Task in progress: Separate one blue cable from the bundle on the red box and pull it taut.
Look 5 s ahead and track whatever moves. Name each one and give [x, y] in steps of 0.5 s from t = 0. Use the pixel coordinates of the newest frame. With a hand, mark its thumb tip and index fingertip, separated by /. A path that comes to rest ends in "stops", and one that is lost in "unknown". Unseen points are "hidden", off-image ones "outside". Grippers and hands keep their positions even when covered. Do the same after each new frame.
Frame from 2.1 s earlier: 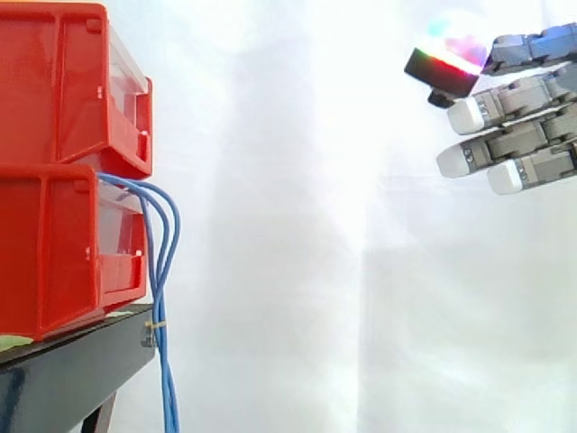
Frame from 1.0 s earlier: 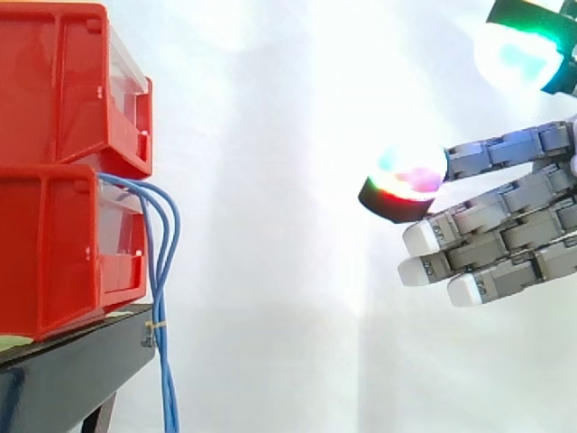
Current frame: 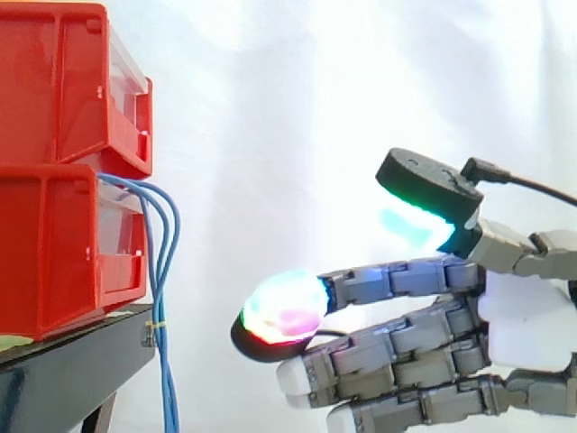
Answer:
blue cable: [162, 269] [162, 269] [162, 269] [162, 269] [160, 269] [170, 272] [184, 271] [199, 270] [211, 268] [220, 265] [227, 261]
blue cable bundle with yellow tie: [156, 281] [156, 281] [156, 281] [156, 281] [153, 281] [160, 282] [168, 274] [176, 266] [180, 259] [183, 255] [194, 255]
five-fingered robot hand: [380, 213]/[255, 315] [359, 233]/[247, 323] [272, 289]/[179, 372] [233, 304]/[133, 390] [211, 331]/[112, 419] [215, 296]/[125, 393] [222, 273]/[138, 366] [230, 249]/[150, 338] [230, 242]/[158, 312] [224, 247]/[162, 295] [228, 238]/[174, 288]

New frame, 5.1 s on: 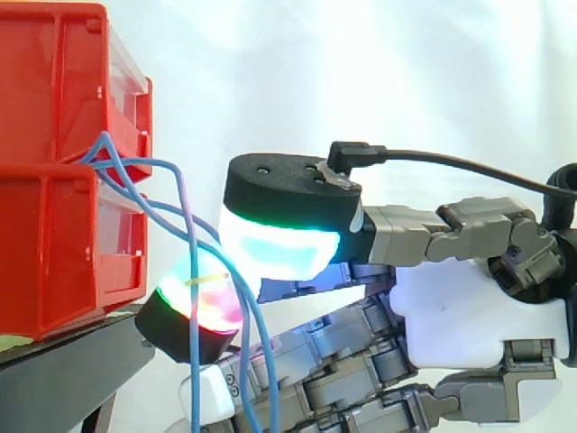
blue cable: [229, 260] [238, 258] [240, 257] [228, 257] [218, 255] [221, 254] [228, 252] [243, 251] [252, 249] [254, 245] [256, 243]
blue cable bundle with yellow tie: [197, 254] [202, 256] [200, 257] [187, 260] [171, 264] [165, 268] [169, 269] [144, 276] [129, 280] stops
five-fingered robot hand: [229, 236]/[176, 286] [233, 227]/[189, 284] [234, 226]/[193, 282] [229, 228]/[183, 280] [226, 202]/[177, 270] [228, 170]/[181, 262] [232, 172]/[187, 262] [245, 211]/[200, 269] [252, 228]/[206, 268] [252, 218]/[206, 258] [254, 220]/[210, 255]

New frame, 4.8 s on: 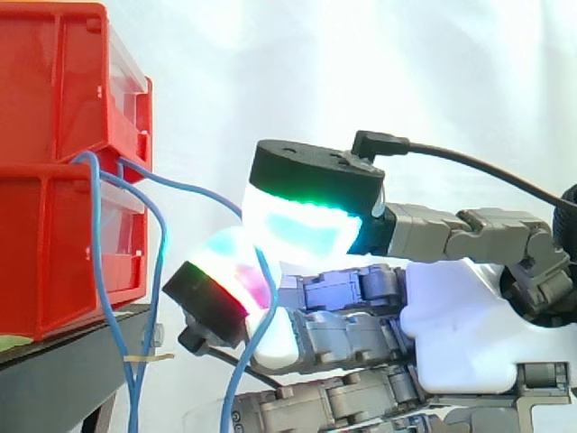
blue cable: [255, 244] [258, 242] [312, 208] [340, 185] stops
five-fingered robot hand: [253, 220]/[209, 257] [255, 220]/[211, 252] [310, 194]/[266, 226] [378, 188]/[333, 220] stops

